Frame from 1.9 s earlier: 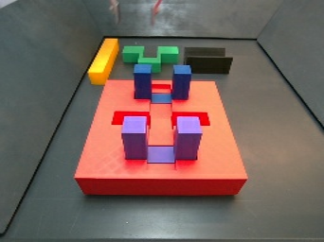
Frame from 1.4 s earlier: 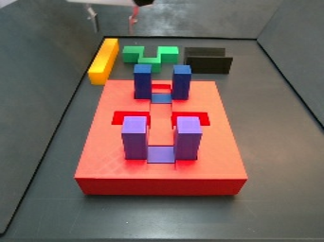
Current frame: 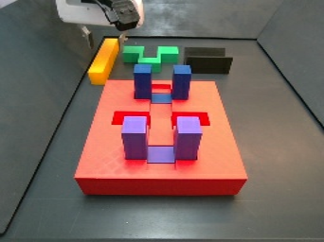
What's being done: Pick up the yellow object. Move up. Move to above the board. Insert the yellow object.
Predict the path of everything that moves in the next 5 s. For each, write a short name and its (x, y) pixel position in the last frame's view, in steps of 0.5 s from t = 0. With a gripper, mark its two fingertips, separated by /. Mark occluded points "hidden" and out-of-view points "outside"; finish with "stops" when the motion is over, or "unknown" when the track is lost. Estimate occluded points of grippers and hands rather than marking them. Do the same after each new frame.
yellow rectangular bar: (104, 60) (104, 60) (104, 60) (104, 60) (106, 61) (106, 61) (106, 61) (107, 61) (104, 36) hidden hidden
gripper: (121, 50)/(92, 47) (122, 58)/(94, 56) (122, 62)/(94, 61) (123, 65)/(95, 64) (117, 64)/(100, 63) (115, 63)/(103, 63) (115, 63)/(103, 63) (115, 64)/(103, 63) (113, 46)/(100, 46) outside outside

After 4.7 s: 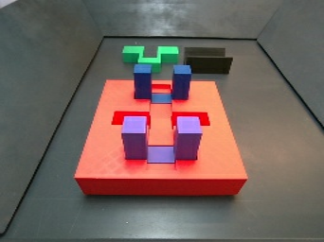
yellow rectangular bar: hidden hidden hidden hidden hidden hidden (177, 49) (178, 72) (167, 87) (159, 94) (164, 94)
gripper: outside outside outside outside outside (176, 10)/(146, 10) (189, 51)/(162, 52) (187, 76)/(163, 76) (178, 90)/(154, 90) (170, 93)/(146, 93) (174, 94)/(150, 93)

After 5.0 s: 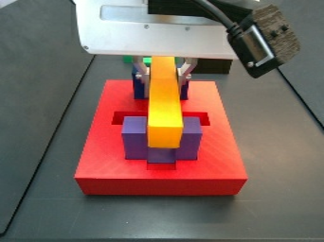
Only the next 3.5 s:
yellow rectangular bar: (164, 94) (163, 103) (161, 107) (160, 114) (161, 120) (161, 119) (161, 122) (163, 123)
gripper: (174, 94)/(150, 93) (172, 101)/(149, 100) (170, 106)/(148, 105) (169, 113)/(148, 111) (169, 118)/(148, 116) (169, 117)/(148, 116) (169, 118)/(148, 117) (171, 118)/(149, 118)

